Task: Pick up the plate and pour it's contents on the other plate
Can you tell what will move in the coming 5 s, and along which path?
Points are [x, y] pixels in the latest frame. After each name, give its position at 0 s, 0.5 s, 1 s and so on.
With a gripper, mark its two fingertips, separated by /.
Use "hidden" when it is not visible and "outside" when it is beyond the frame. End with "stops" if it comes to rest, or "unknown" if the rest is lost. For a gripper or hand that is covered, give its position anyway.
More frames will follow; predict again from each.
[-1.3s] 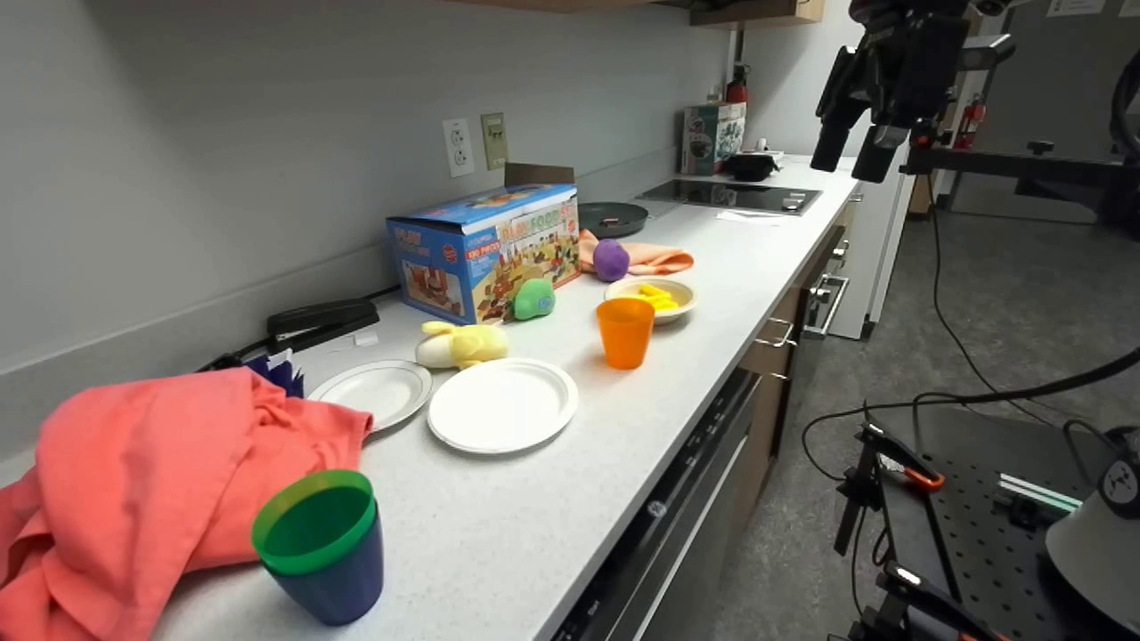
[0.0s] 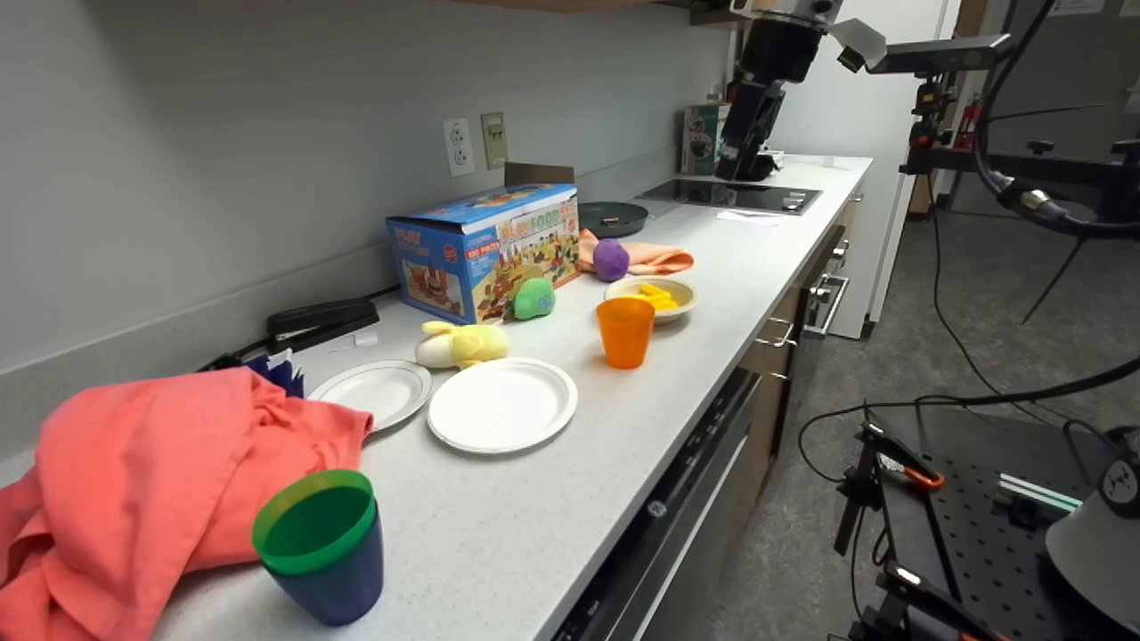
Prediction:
gripper: [741, 170]/[724, 178] [740, 170]/[724, 178] [735, 192]/[713, 200] [711, 234]/[683, 248] [695, 253]/[667, 270] [703, 238]/[679, 256] [695, 248]/[668, 266] [695, 252]/[668, 269] [693, 257]/[665, 273] [691, 278]/[664, 291] [679, 285]/[669, 289]

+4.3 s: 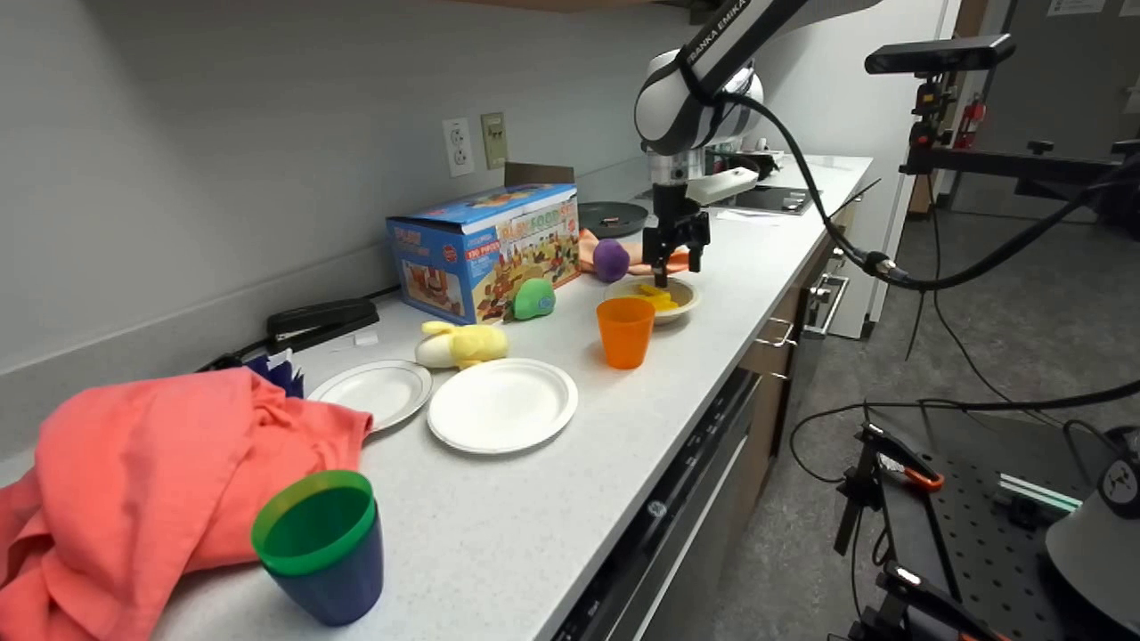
beige paper bowl: [650, 299] [648, 297] [641, 291] [631, 288] [616, 292] [595, 282] [573, 267] [540, 266] [520, 283] [517, 293] [529, 304]
yellow toy fries: [654, 299] [651, 297] [641, 292] [633, 290] [616, 296] [593, 286] [569, 272] [537, 272] [517, 288] [515, 302] [529, 313]
gripper: [693, 270]/[663, 285] [683, 285]/[667, 292] [668, 278]/[664, 280] [655, 274]/[653, 275] [639, 277]/[637, 278] [620, 270]/[618, 271] [596, 256]/[594, 257] [563, 256]/[561, 257] [542, 269]/[540, 269] [536, 276]/[535, 276] [549, 286]/[547, 287]

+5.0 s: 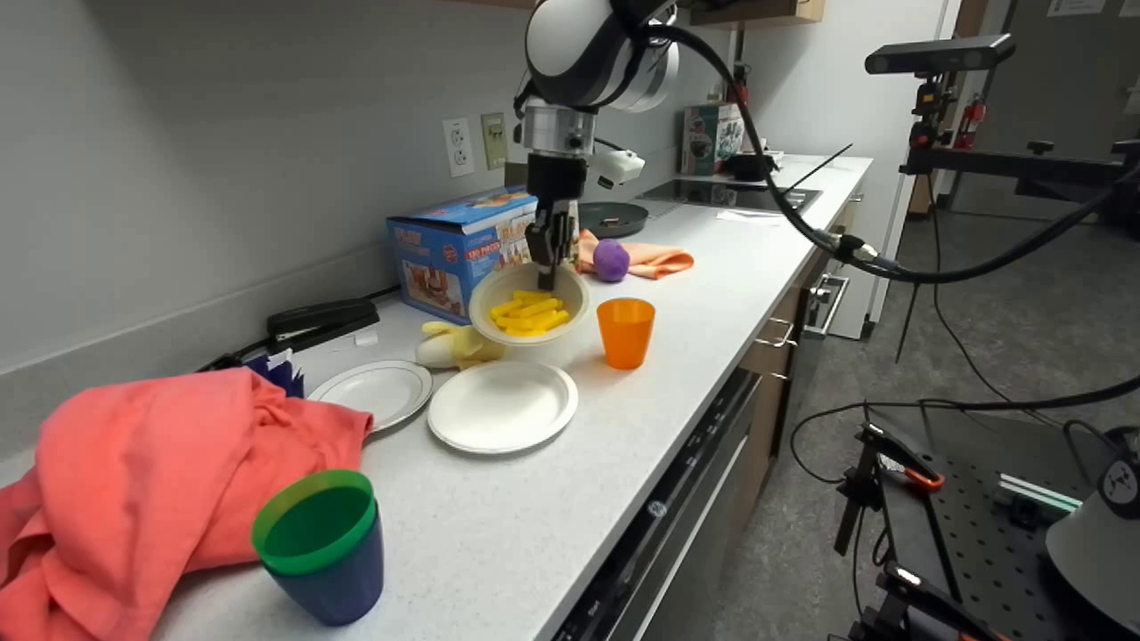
yellow toy fries: [529, 313] [525, 310] [525, 312] [523, 306] [530, 304] [541, 307] [545, 317] stops

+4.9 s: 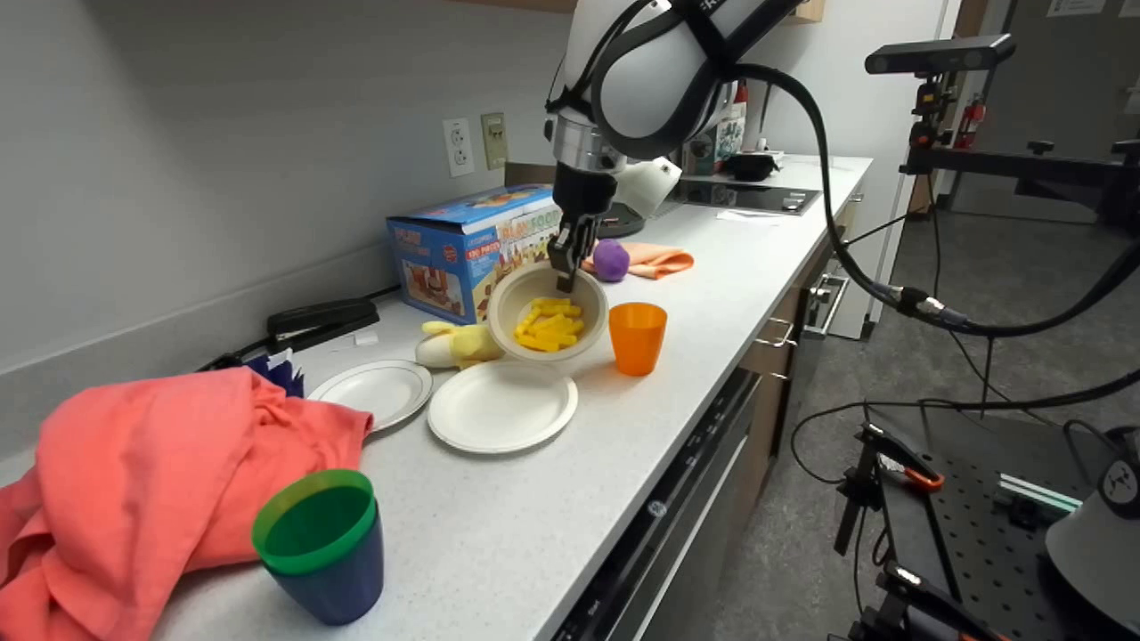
beige paper bowl: [547, 312] [547, 312] [541, 313] [533, 316] [505, 312] [492, 306] [487, 299] [484, 292] [481, 285] [469, 278] [465, 279]
yellow toy fries: [550, 324] [550, 324] [544, 327] [535, 330] [507, 327] [492, 317] [490, 323] [491, 332] [492, 342] [496, 372] [497, 388]
gripper: [566, 286]/[564, 288] [566, 286]/[564, 288] [566, 286]/[564, 288] [558, 291]/[557, 292] [525, 287]/[523, 289] [511, 270]/[509, 273] [509, 269]/[507, 272] [507, 255]/[505, 258] [498, 246]/[497, 249] [486, 236]/[484, 240] [476, 232]/[475, 236]

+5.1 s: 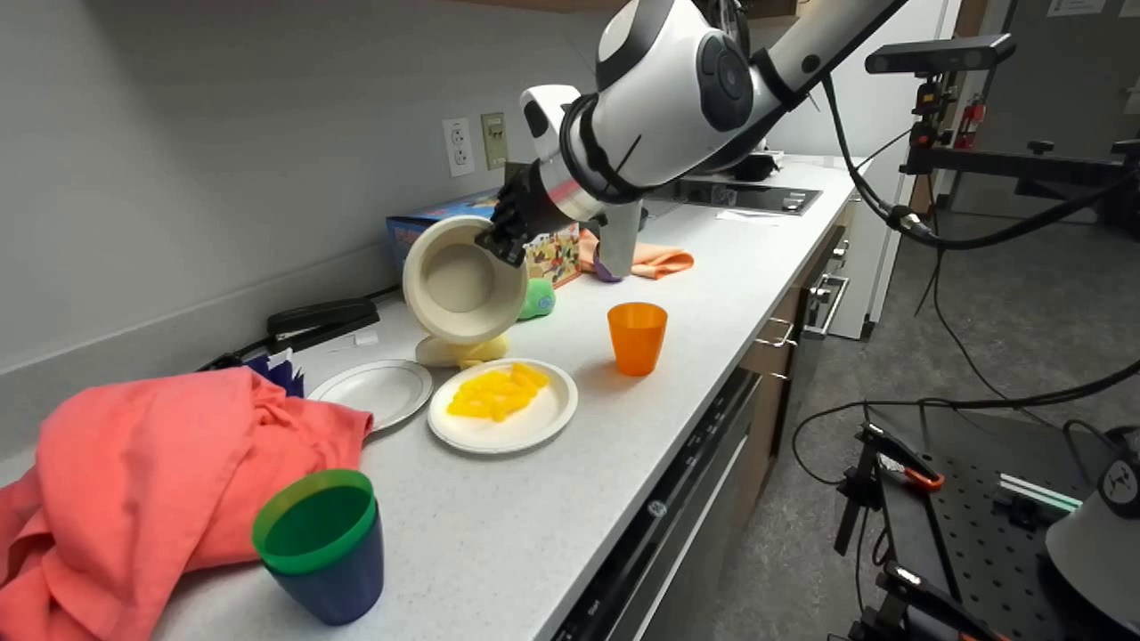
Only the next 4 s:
beige paper bowl: [465, 280] [480, 294] [494, 308] [504, 305] [515, 252] [580, 244] [611, 271] [630, 289] [627, 303]
gripper: [481, 239]/[480, 243] [538, 302]/[536, 305] [546, 282]/[544, 284] [535, 294]/[532, 295] [544, 233]/[542, 234] [612, 230]/[610, 231] [639, 257]/[637, 258] [656, 271]/[653, 272] [655, 281]/[641, 290]

